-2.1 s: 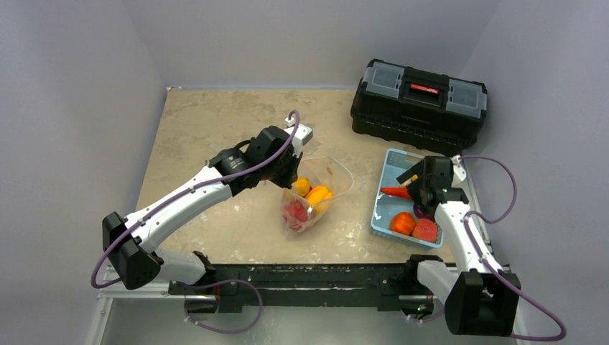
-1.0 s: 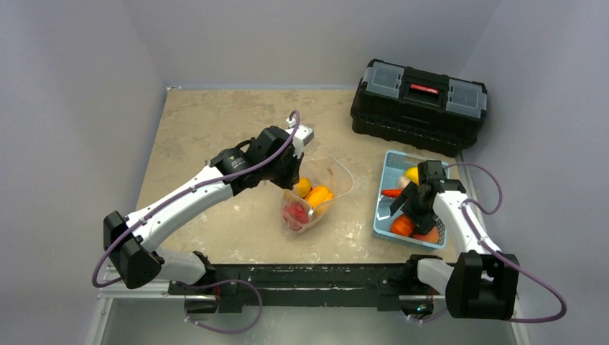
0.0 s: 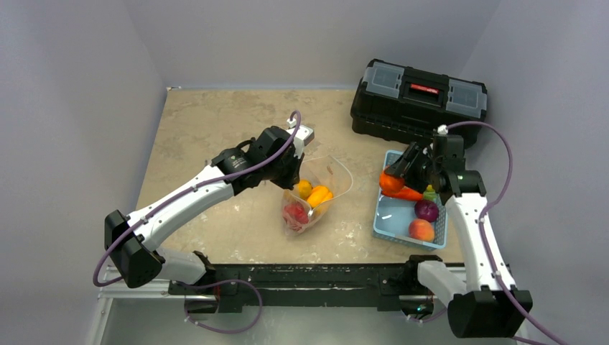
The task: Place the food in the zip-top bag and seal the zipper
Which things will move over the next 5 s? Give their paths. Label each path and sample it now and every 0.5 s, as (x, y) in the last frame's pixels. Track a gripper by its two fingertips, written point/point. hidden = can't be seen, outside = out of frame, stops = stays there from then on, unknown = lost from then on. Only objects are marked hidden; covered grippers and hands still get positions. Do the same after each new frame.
small orange pumpkin: (392, 181) (364, 187) (331, 194) (311, 201) (312, 210) stops
robot's right gripper: (387, 171)/(397, 179) (313, 167)/(323, 165) (297, 195)/(309, 192) (300, 206)/(312, 202) (297, 204)/(318, 197) (341, 161)/(369, 164) (398, 171)/(420, 186) (395, 175)/(411, 184) (393, 179)/(406, 185) (396, 175)/(406, 180) (395, 165)/(405, 170)

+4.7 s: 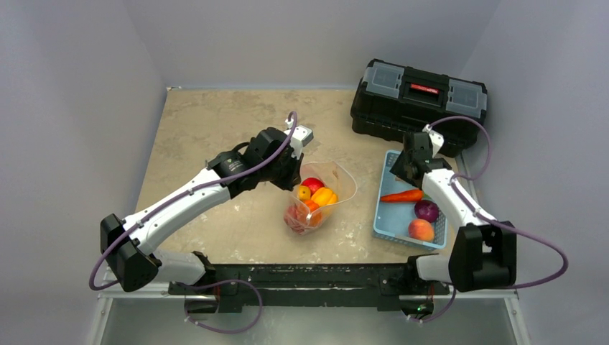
peach: (422, 230) (422, 230) (422, 230) (422, 230) (422, 230) (422, 230) (422, 230) (422, 230) (422, 230) (415, 228) (408, 227)
robot's right gripper: (398, 171)/(407, 176) (369, 151)/(378, 153) (308, 172)/(318, 168) (315, 174)/(327, 170) (312, 167)/(330, 162) (333, 159)/(352, 156) (393, 151)/(416, 161) (400, 175)/(417, 187) (424, 180)/(437, 196) (417, 201)/(431, 221) (403, 212)/(419, 232)

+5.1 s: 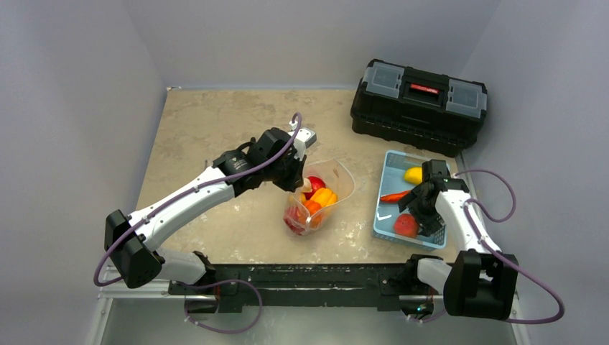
peach: (406, 226) (401, 218) (397, 217) (380, 192) (363, 168) (331, 166) (327, 181) (329, 191) stops
robot's right gripper: (402, 212)/(418, 231) (391, 207)/(410, 226) (391, 204)/(407, 222) (392, 203)/(404, 218) (396, 156)/(410, 168) (318, 158)/(335, 159) (315, 167)/(335, 168) (316, 166)/(341, 166) (376, 141)/(401, 151) (425, 172)/(438, 185) (415, 189)/(432, 212)

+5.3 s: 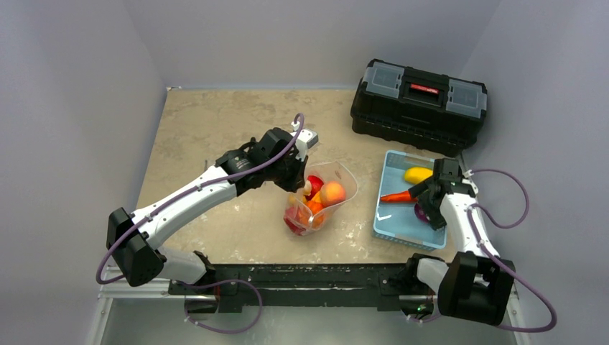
clear zip-top bag: (318, 196) (318, 196) (318, 196) (318, 196) (318, 196) (317, 197) (315, 199) (314, 199) (312, 199) (300, 197) (279, 210)
small orange pumpkin: (312, 214) (312, 214) (312, 214) (312, 214) (312, 214) (311, 215) (310, 216) (309, 215) (308, 214) (295, 209) (275, 224)
peach: (332, 193) (332, 194) (333, 194) (333, 194) (332, 194) (332, 195) (332, 195) (332, 196) (330, 198) (315, 196) (293, 207)
purple onion: (425, 212) hidden hidden hidden hidden (324, 177) (313, 194) (311, 190) (310, 189) (299, 186) (273, 198)
robot's left gripper: (304, 184)/(304, 184) (304, 185)/(304, 185) (304, 185)/(304, 185) (305, 185)/(305, 185) (304, 184)/(304, 184) (304, 184)/(304, 184) (302, 182)/(302, 182) (301, 182)/(301, 182) (300, 181)/(300, 181) (295, 178)/(295, 178) (266, 194)/(266, 194)
robot's right gripper: (414, 199)/(428, 221) (418, 202)/(429, 222) (420, 198)/(429, 213) (405, 172)/(418, 184) (347, 165)/(360, 164) (312, 187)/(325, 182) (306, 191)/(326, 184) (315, 176)/(338, 170) (347, 184)/(369, 185) (328, 185)/(328, 185) (281, 173)/(295, 165)

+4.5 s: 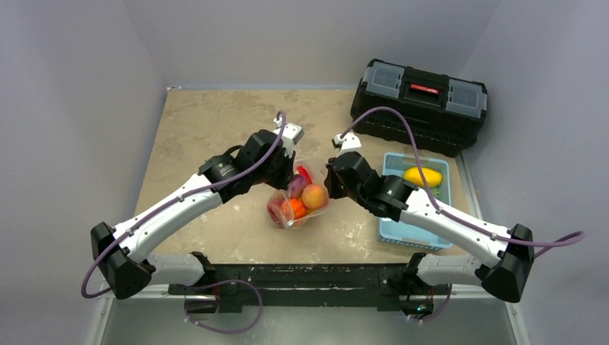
clear zip-top bag: (299, 196) (277, 211) (268, 217) (267, 217) (265, 217) (261, 208) stops
small orange pumpkin: (294, 209) (274, 226) (266, 232) (268, 232) (269, 232) (269, 222) (271, 215) stops
peach: (314, 196) (291, 208) (282, 212) (283, 211) (284, 210) (268, 196) (261, 190) (260, 189) hidden hidden hidden
purple onion: (298, 186) (271, 199) (260, 205) (259, 205) (259, 206) (251, 210) hidden (252, 215) stops
robot's left gripper: (294, 178)/(294, 178) (266, 195)/(266, 195) (266, 197)/(266, 197) (266, 195)/(266, 195) (264, 198)/(264, 198) (239, 202)/(255, 193) (247, 185)/(266, 203) (276, 204)/(276, 205) (272, 201)/(272, 201) stops
robot's right gripper: (325, 182)/(325, 182) (279, 174)/(296, 164) (303, 222)/(324, 206) (275, 253)/(300, 243) (278, 224)/(278, 224) (275, 213)/(276, 213) (272, 198)/(273, 198) (276, 197)/(277, 197) (276, 219)/(291, 195) (278, 212)/(285, 201) (275, 204)/(275, 204)

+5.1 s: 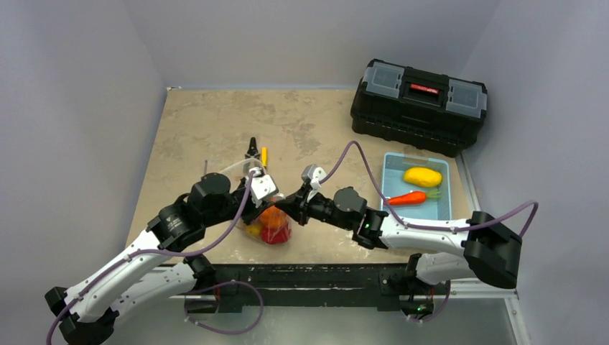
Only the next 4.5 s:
clear zip-top bag: (262, 204) (260, 209) (263, 212) (264, 213) (265, 213) (265, 213) (267, 213) (273, 213) (272, 217) (271, 220)
small orange pumpkin: (272, 216) (276, 211) (279, 213) (279, 213) (280, 213) (281, 213) (281, 213) (286, 211) (287, 216) (288, 220)
peach: hidden (260, 187) (250, 204) (249, 206) (249, 207) (249, 209) (251, 209) (259, 209) (260, 214) (260, 216)
purple onion: (249, 213) (251, 215) (254, 220) (255, 220) (257, 221) (258, 221) (258, 221) (264, 220) (266, 224) (266, 227)
robot's left gripper: (272, 198)/(274, 202) (278, 161)/(290, 190) (291, 190)/(294, 208) (289, 186)/(292, 200) (289, 191)/(290, 192) (290, 194)/(290, 195) (289, 191)/(289, 192) (292, 190)/(292, 191) (293, 194)/(294, 196) (290, 182)/(294, 198)
robot's right gripper: (275, 204)/(275, 204) (278, 197)/(278, 197) (281, 200)/(281, 200) (282, 202)/(282, 202) (284, 200)/(284, 200) (282, 204)/(283, 197) (278, 199)/(278, 199) (289, 191)/(289, 191) (287, 208)/(292, 195) (288, 205)/(288, 205)

